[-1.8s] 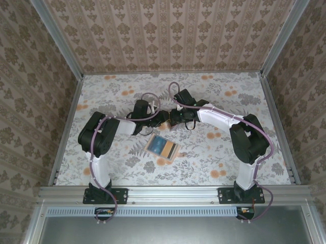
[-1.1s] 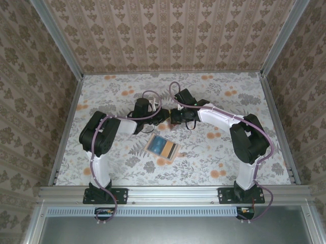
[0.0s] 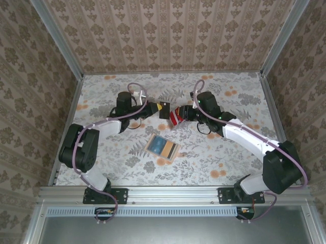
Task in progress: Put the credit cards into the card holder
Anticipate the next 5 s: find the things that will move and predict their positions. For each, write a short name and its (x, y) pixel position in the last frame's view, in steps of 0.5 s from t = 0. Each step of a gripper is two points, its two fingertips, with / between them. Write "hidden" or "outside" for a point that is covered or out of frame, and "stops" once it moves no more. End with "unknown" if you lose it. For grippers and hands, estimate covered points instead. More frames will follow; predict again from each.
black credit card: (165, 110) (165, 107) (165, 104) (165, 102) (166, 102) (167, 102) (167, 104) (169, 111) (170, 127) (171, 146) (175, 154)
robot's left gripper: (161, 108)/(161, 108) (161, 103)/(161, 103) (161, 99)/(161, 99) (160, 98)/(160, 98) (162, 98)/(162, 98) (163, 99)/(163, 99) (163, 99)/(163, 99) (162, 104)/(163, 102) (152, 121)/(153, 119) (147, 140)/(150, 138) (151, 150)/(154, 148)
robot's right gripper: (180, 111)/(185, 111) (172, 107)/(175, 108) (170, 104)/(172, 105) (171, 104)/(174, 106) (167, 106)/(171, 108) (169, 105)/(171, 106) (170, 105)/(171, 105) (172, 111)/(172, 111) (173, 138)/(174, 138) (174, 156)/(174, 156) (178, 156)/(178, 156)

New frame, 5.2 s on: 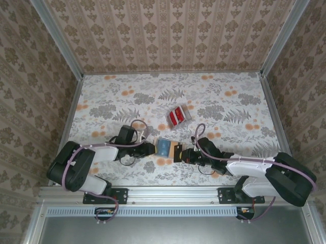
black credit card: (178, 154) (179, 152) (175, 151) (173, 150) (175, 149) (173, 149) (172, 149) (171, 151) stops
robot's left gripper: (153, 152)/(156, 151) (153, 156)/(156, 155) (151, 146)/(155, 145) (154, 148)/(156, 147) stops
robot's right gripper: (180, 155)/(181, 155) (182, 154)/(183, 155) (179, 152)/(179, 152) (176, 151)/(176, 151) (177, 151)/(177, 151) (175, 151)/(176, 151) (174, 151)/(175, 151) (173, 153)/(173, 153) stops

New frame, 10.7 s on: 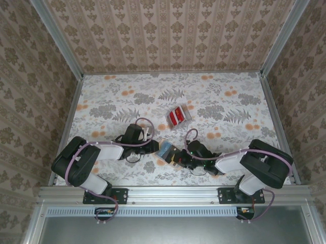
black credit card: (173, 155) (173, 155) (173, 155) (173, 155) (173, 155) (174, 153) (174, 150) (174, 147) (174, 145) (175, 145) (174, 149)
robot's right gripper: (173, 159)/(173, 159) (174, 161)/(175, 161) (174, 160)/(174, 160) (174, 160)/(175, 160) (175, 159)/(175, 159) (176, 155)/(177, 156) (176, 152)/(179, 153) (176, 150)/(179, 151) (176, 147)/(176, 147) (178, 146)/(178, 146) (178, 152)/(178, 152)

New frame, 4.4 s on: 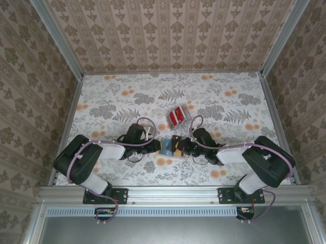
black credit card: (175, 144) (175, 149) (171, 148) (167, 147) stops
robot's right gripper: (177, 146)/(177, 146) (178, 151)/(179, 151) (176, 151)/(176, 151) (171, 150)/(171, 150) (178, 149)/(183, 150) (190, 154)/(197, 155) (189, 151)/(195, 152) (185, 153)/(191, 154) (180, 150)/(186, 152) (180, 150)/(186, 151) (178, 148)/(184, 150)

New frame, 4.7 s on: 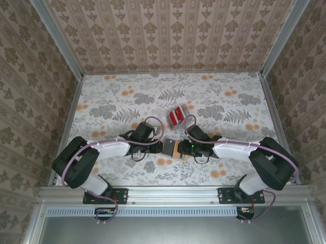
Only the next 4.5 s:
robot's left gripper: (158, 148)/(161, 148) (158, 148)/(161, 148) (158, 148)/(162, 148) (158, 148)/(162, 148) (157, 147)/(160, 147) (149, 134)/(153, 133) (159, 121)/(163, 120) (164, 121)/(167, 120) stops
robot's right gripper: (180, 149)/(186, 151) (177, 147)/(183, 149) (176, 144)/(182, 146) (170, 141)/(175, 143) (166, 143)/(171, 145) (174, 123)/(181, 124) (184, 110)/(191, 110) (177, 109)/(185, 109) stops

